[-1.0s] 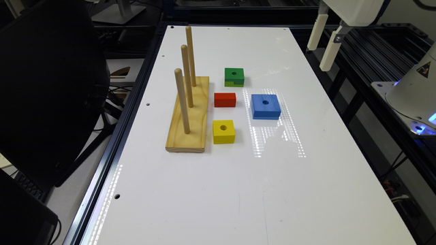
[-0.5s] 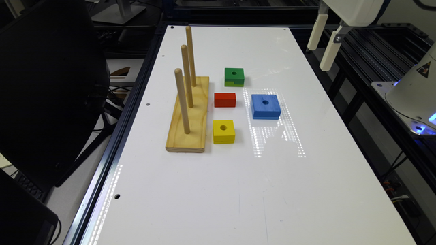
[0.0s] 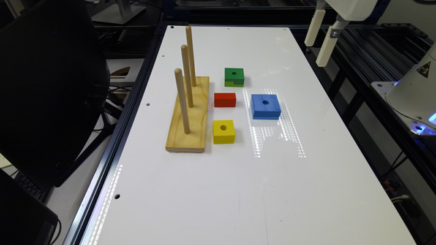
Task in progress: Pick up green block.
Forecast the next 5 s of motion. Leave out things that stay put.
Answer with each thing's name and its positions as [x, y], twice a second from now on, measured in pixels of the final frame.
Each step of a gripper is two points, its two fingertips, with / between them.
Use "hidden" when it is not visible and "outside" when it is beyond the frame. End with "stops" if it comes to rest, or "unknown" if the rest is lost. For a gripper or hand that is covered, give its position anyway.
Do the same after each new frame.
robot gripper: [321, 65]/[309, 45] [307, 54]/[296, 35] [286, 55]/[279, 37] [281, 55]/[275, 37] [280, 54]/[274, 36] [269, 52]/[264, 35] [258, 48]/[254, 32] [252, 44]/[248, 28] [247, 51]/[244, 36] [243, 66]/[240, 50] [242, 69]/[239, 52]

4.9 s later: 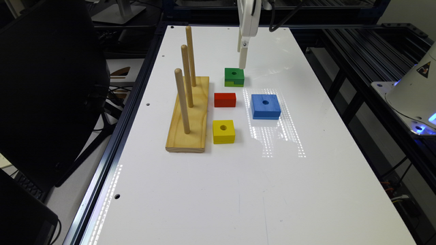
green block: [234, 77] [234, 77] [234, 77] [234, 77] [234, 77] [234, 77] [234, 77] [234, 77] [234, 74] [235, 63] [234, 55]
robot gripper: [242, 68]/[239, 52] [240, 71]/[238, 54] [239, 71]/[236, 54] [237, 71]/[234, 54] [236, 76]/[234, 59] [232, 84]/[231, 67] [233, 86]/[232, 70] [233, 88]/[232, 73] [233, 86]/[232, 73] [233, 75]/[232, 63] [233, 67]/[232, 55]

